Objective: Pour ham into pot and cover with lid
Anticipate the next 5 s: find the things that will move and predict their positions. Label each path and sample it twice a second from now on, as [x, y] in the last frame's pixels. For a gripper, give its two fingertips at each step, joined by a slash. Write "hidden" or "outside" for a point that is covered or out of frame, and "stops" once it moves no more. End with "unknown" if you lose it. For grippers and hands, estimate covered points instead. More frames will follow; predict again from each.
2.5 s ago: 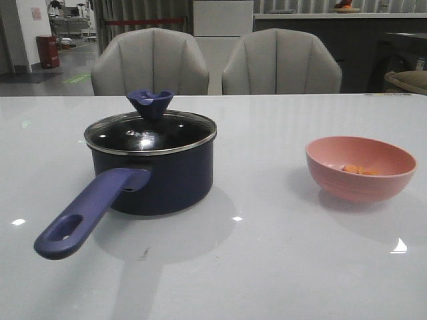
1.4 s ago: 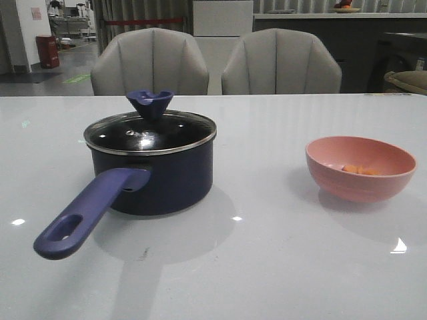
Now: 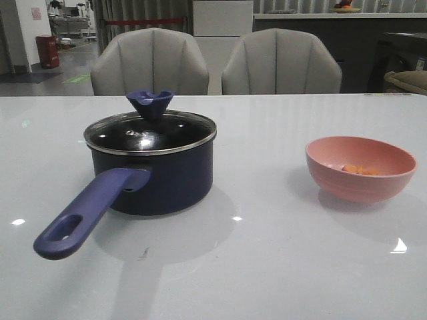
glass lid with blue knob: [150, 127] [150, 127] [150, 127] [150, 127] [150, 127] [150, 127] [150, 127] [128, 118] [58, 117] [1, 121] [3, 153]
left gripper: outside outside [29, 39]/[91, 37] [72, 55]/[133, 57] [117, 78]/[177, 83] [122, 96]/[179, 100] [125, 106]/[179, 109] [118, 97]/[173, 99] outside outside outside

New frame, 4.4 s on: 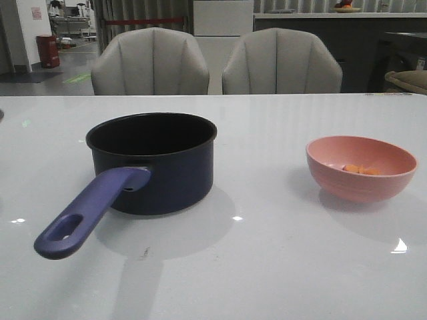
glass lid with blue knob: [1, 115] [3, 147] [5, 179] [5, 185] stops

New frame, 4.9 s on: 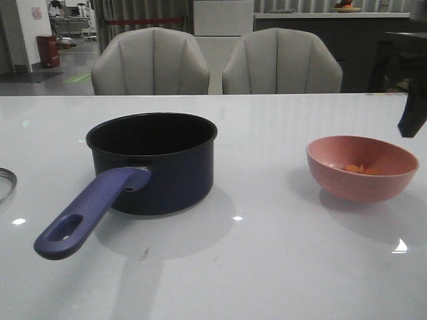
pink bowl: [361, 169] [354, 147] [279, 84] [183, 38] [147, 29] [130, 17] [138, 32] [152, 32] [166, 32] [257, 74] [344, 144]
orange ham slices: [361, 173] [354, 152] [278, 91] [184, 54] [151, 58] [140, 70] [152, 143] hidden hidden hidden hidden
right gripper: [406, 135]/[426, 142] [392, 136]/[409, 140] [313, 83]/[328, 87] [219, 34]/[234, 38] [168, 21]/[182, 25] [146, 25]/[159, 29] [153, 60]/[164, 68] [179, 42]/[192, 48] [205, 24]/[220, 29] [288, 66]/[304, 70] [376, 138]/[393, 139]

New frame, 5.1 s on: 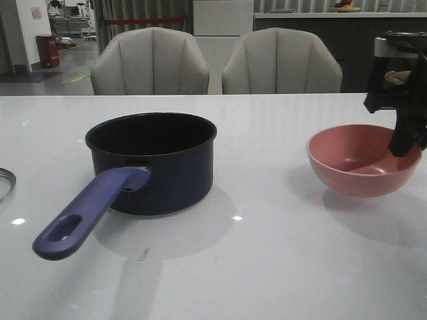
right gripper: [396, 154]/[414, 155] [403, 82]/[422, 86] outside outside outside outside outside outside outside outside outside

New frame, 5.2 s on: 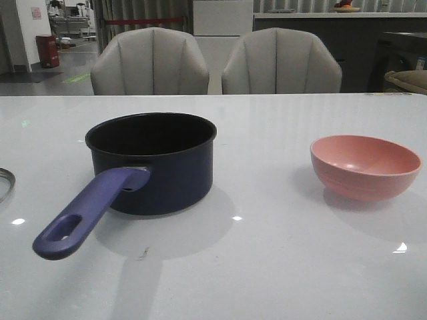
glass lid with blue knob: [5, 185] [5, 185] [3, 152] [29, 90] [134, 105] [144, 123] [148, 127] stops
left gripper: outside outside outside [8, 75]/[50, 82] [112, 90]/[154, 98] [124, 108]/[167, 117] [127, 112]/[170, 120] [128, 94]/[176, 103] [68, 34]/[110, 42] [0, 0]/[31, 7] outside

